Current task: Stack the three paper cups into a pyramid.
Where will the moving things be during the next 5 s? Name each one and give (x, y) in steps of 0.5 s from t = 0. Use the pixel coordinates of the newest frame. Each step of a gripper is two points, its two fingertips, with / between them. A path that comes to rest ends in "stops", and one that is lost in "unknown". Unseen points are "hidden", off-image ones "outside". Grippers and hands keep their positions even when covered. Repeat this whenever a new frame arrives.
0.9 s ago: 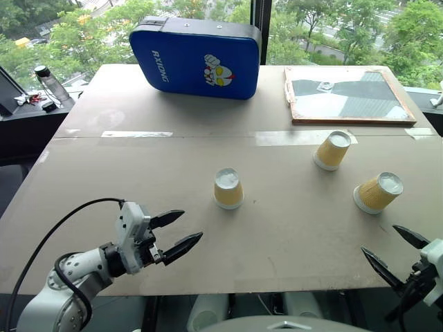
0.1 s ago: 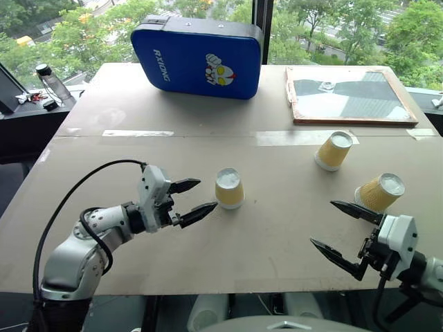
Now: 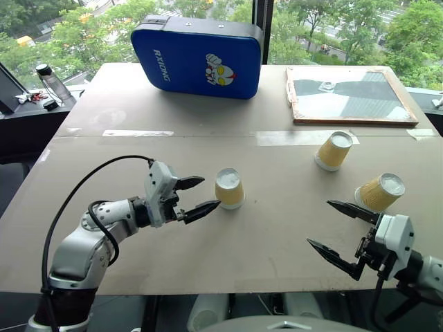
yellow paper cup: (229, 189) (237, 181) (248, 174) stops
yellow paper cup: (378, 193) (378, 193) (378, 193) (378, 193) (378, 193) (377, 192) (374, 192) (337, 185) (300, 178) (280, 178) (282, 180)
left gripper: (205, 178)/(221, 201) (224, 169)/(237, 186) (241, 164)/(251, 181) (233, 177)/(240, 203) (229, 188)/(234, 223) (235, 196)/(239, 235) (234, 192)/(242, 231) (219, 194)/(229, 230) (204, 197)/(216, 229) (197, 198)/(211, 228) (199, 196)/(213, 226)
right gripper: (307, 239)/(327, 201) (307, 236)/(331, 203) (314, 230)/(343, 201) (345, 211)/(383, 194) (369, 193)/(412, 187) (365, 178)/(401, 176) (370, 174)/(395, 172) (330, 171)/(351, 164) (290, 167)/(307, 156) (269, 169)/(284, 154) (282, 154)/(307, 130)

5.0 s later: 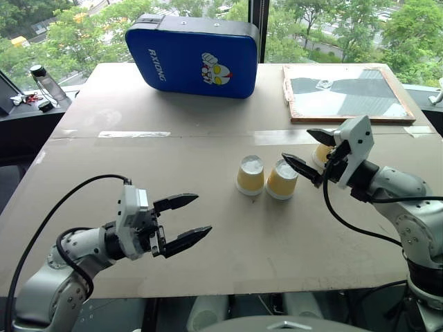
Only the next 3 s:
yellow paper cup: (332, 151) (332, 151) (331, 150) (295, 131) (275, 147) (273, 153) (280, 154)
left gripper: (199, 196)/(213, 226) (205, 177)/(219, 209) (206, 177)/(220, 211) (190, 182)/(203, 213) (176, 190)/(188, 221) (173, 184)/(185, 216) (175, 190)/(190, 215)
right gripper: (282, 154)/(307, 130) (313, 143)/(335, 129) (323, 140)/(342, 129) (287, 124)/(308, 106) (265, 145)/(282, 120) (263, 160)/(280, 129) (324, 197)/(338, 168)

